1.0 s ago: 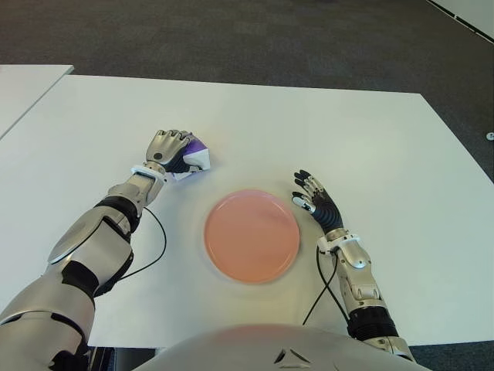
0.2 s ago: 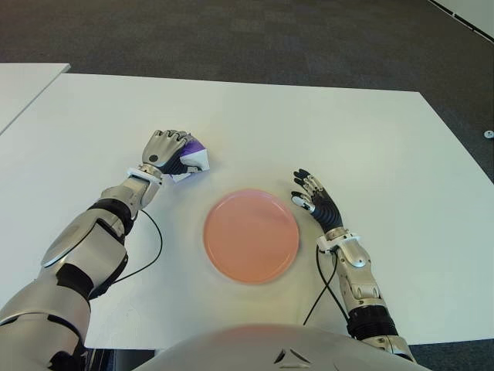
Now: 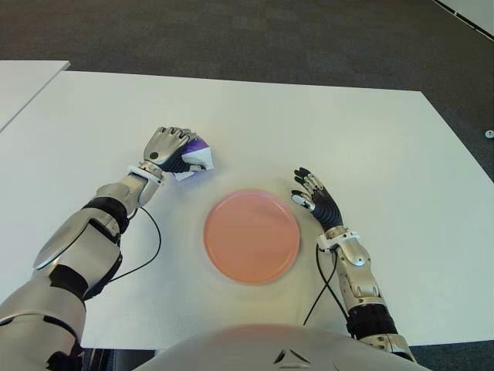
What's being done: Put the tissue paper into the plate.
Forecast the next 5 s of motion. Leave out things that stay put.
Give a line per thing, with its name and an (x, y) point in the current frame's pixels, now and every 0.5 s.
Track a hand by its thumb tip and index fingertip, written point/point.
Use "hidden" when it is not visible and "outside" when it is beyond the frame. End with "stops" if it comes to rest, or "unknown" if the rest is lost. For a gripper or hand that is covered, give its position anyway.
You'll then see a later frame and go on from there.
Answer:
purple tissue pack: (189, 155) (211, 173) (232, 190) (239, 215) (246, 228) (258, 216) (259, 208) (257, 206) (255, 214) (252, 223) (250, 228)
left robot hand: (205, 169)/(197, 137) (224, 191)/(223, 151) (244, 213)/(249, 165) (251, 242)/(261, 189) (258, 251)/(271, 206) (271, 236)/(280, 196) (272, 227)/(279, 188) (270, 226)/(277, 188) (263, 237)/(277, 195) (254, 252)/(279, 205) (250, 261)/(280, 211)

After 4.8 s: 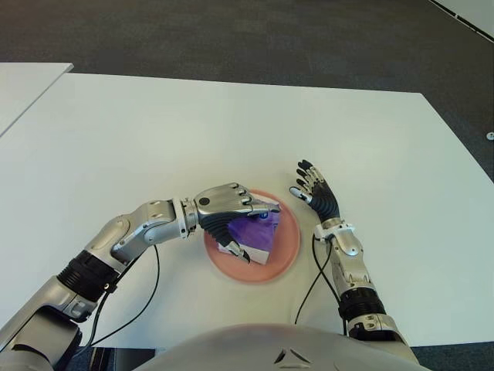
left robot hand: (249, 260)/(279, 210) (251, 261)/(280, 211) (251, 260)/(279, 208) (237, 205)/(255, 149) (191, 151)/(206, 92) (170, 137)/(169, 97) (191, 167)/(181, 140) (206, 172)/(193, 151) (214, 169)/(200, 151) (208, 166)/(194, 148) (194, 165)/(179, 148)

